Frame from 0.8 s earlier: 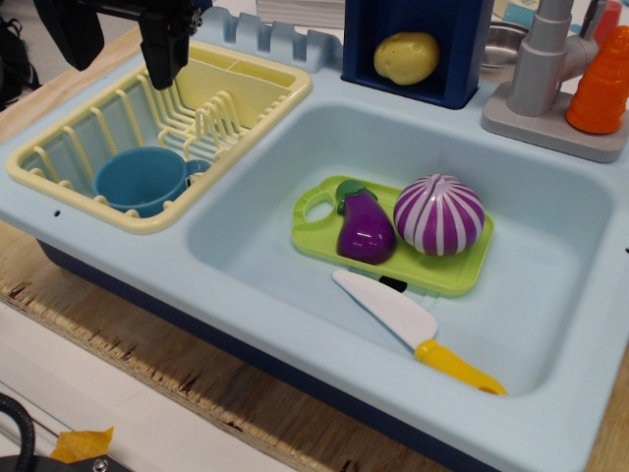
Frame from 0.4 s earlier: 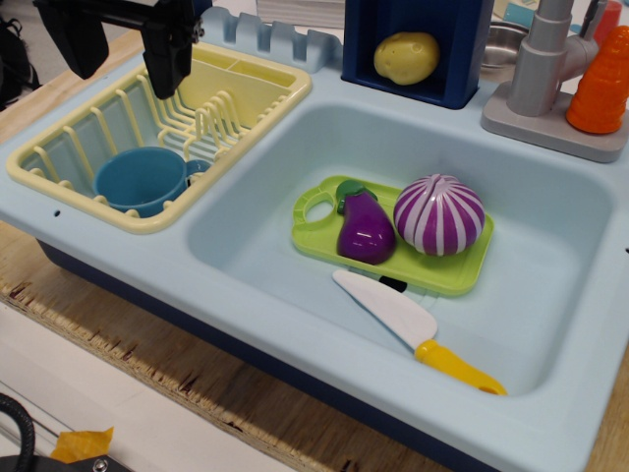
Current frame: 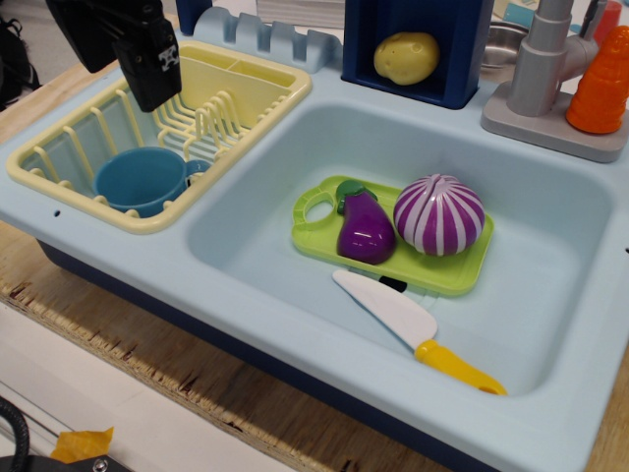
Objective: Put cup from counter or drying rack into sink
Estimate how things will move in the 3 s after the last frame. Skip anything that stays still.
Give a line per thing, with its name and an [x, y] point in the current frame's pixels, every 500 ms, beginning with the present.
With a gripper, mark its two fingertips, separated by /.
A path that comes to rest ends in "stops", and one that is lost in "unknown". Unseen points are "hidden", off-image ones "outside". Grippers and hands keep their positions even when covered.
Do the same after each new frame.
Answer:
blue cup: [148, 189] [148, 189] [148, 189] [152, 181] [169, 142] [185, 104] [196, 81]
black robot gripper: [100, 68]/[159, 104] [121, 79]/[148, 130] [128, 113]/[148, 165] [135, 138]/[153, 186] [151, 109]/[163, 142] [167, 79]/[174, 97] [177, 62]/[181, 71]

